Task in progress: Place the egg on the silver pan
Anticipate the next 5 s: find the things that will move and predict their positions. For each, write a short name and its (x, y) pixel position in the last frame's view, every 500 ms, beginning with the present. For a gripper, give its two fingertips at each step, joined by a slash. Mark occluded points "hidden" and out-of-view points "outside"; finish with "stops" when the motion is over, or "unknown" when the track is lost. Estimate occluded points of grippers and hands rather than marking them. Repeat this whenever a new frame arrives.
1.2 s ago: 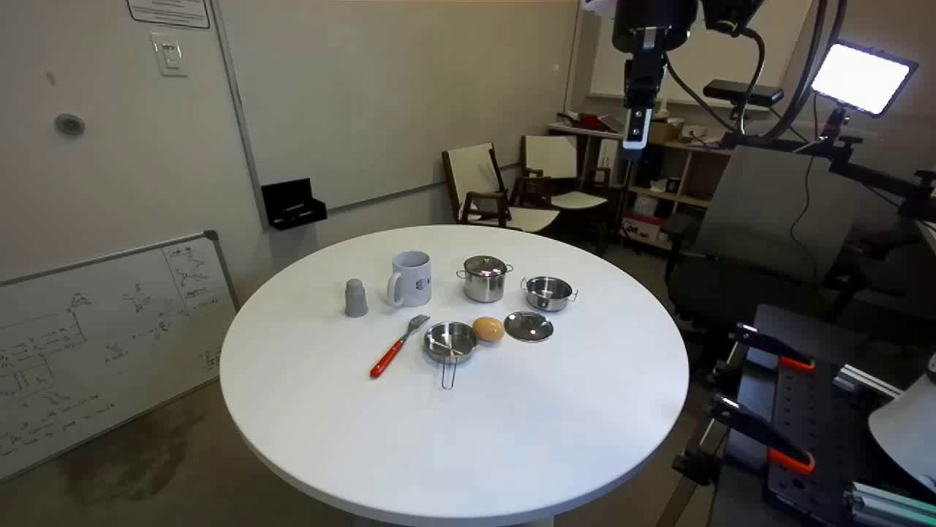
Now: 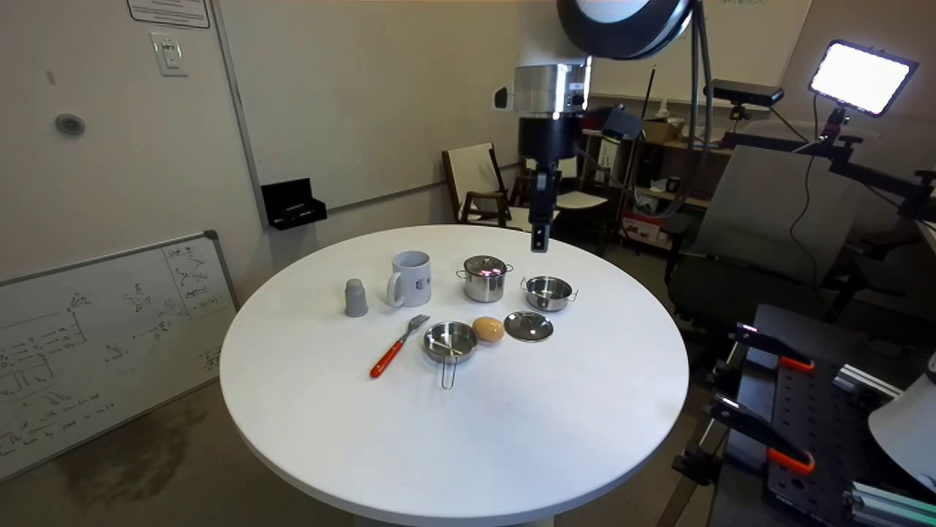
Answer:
gripper: (544, 229)/(539, 250) (507, 240)/(494, 262) (515, 247)/(502, 271) (513, 272)/(499, 299) (500, 289)/(486, 317) (496, 300)/(483, 328) (496, 308)/(484, 336) (497, 315)/(484, 343) (501, 317)/(489, 345) (498, 319)/(489, 338) (493, 322)/(487, 336)

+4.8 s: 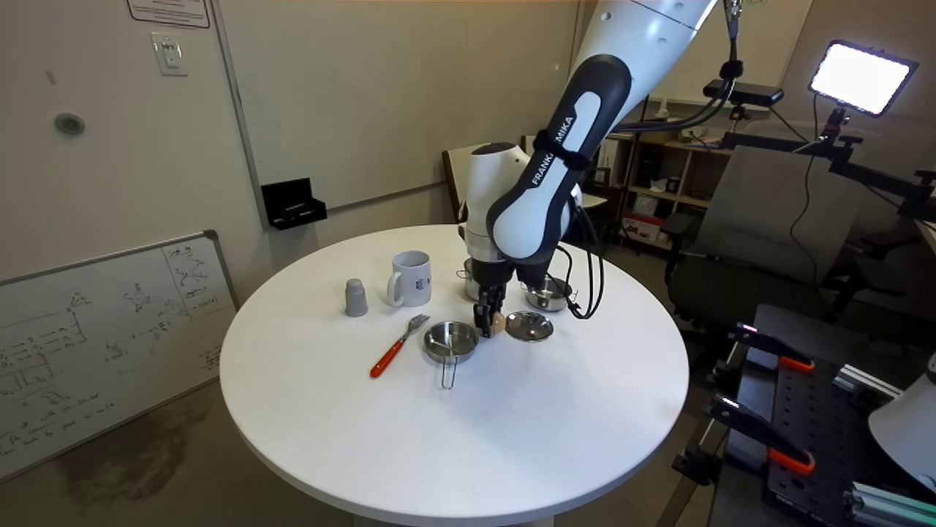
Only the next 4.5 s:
brown egg: (490, 324) (483, 314) (474, 301) (462, 310) (448, 323) (445, 334) stops
gripper: (493, 322)/(487, 335) (487, 317)/(481, 331) (477, 293)/(470, 306) (465, 309)/(461, 323) (448, 324)/(444, 338) (446, 337)/(441, 352) (450, 333)/(443, 354) (454, 321)/(445, 349) (446, 303)/(435, 330) (436, 280)/(424, 306)

